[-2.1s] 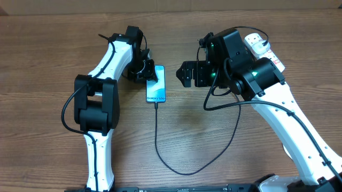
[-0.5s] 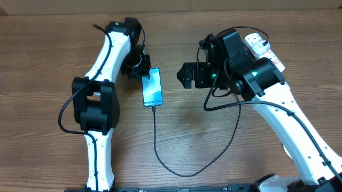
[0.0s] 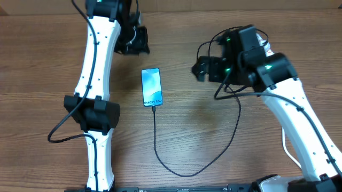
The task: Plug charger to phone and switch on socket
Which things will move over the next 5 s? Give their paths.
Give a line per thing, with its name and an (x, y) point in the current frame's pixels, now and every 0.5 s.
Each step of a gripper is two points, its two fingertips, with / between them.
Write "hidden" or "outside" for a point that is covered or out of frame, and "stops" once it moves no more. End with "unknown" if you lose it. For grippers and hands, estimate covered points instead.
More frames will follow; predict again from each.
robot's left gripper: (141, 51)/(148, 50) (133, 34)/(151, 32) (108, 68)/(141, 70) (80, 90)/(117, 84) stops
robot's right gripper: (197, 70)/(223, 73) (229, 62)/(254, 72) (230, 62)/(255, 72) (232, 59)/(258, 69) (248, 41)/(276, 52) (273, 45)/(299, 58) (287, 28)/(310, 42) (301, 18)/(327, 30) (288, 37)/(311, 49) (278, 46)/(297, 61) (279, 43)/(297, 59)

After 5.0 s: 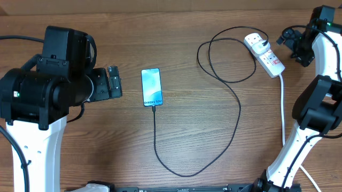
robot's right gripper: (279, 43)/(297, 59) (277, 46)/(294, 62) (272, 51)/(288, 66) (270, 51)/(286, 67) (268, 53)/(284, 69) (275, 58)/(291, 75) (295, 41)/(316, 63) (273, 51)/(301, 68) (266, 81)/(295, 96) (264, 100)/(293, 114) (264, 100)/(293, 114)

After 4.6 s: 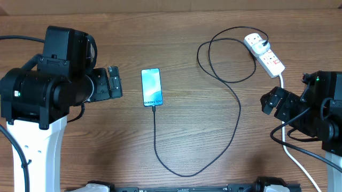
robot's right gripper: (264, 100)/(293, 114) (264, 100)/(293, 115) (262, 96)/(289, 109) (244, 105)/(269, 108) (237, 109)/(262, 105) (239, 109)/(265, 105) (240, 109)/(266, 106) (241, 107)/(268, 104) stops

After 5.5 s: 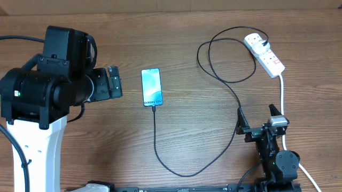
robot's left gripper: (81, 89)/(117, 83) (81, 89)/(117, 83) (81, 89)/(117, 83) (81, 89)/(117, 83) (83, 84)/(119, 78) (93, 90)/(124, 88) (93, 97)/(125, 100) (96, 107)/(126, 112) (100, 108)/(130, 117) (102, 107)/(132, 116) (103, 105)/(132, 114)

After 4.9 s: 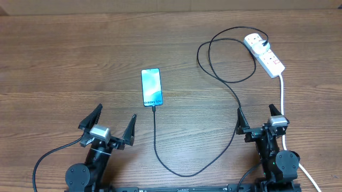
robot's left gripper: (102, 105)/(132, 114) (100, 105)/(129, 112) (95, 109)/(123, 110) (87, 114)/(116, 111) stops

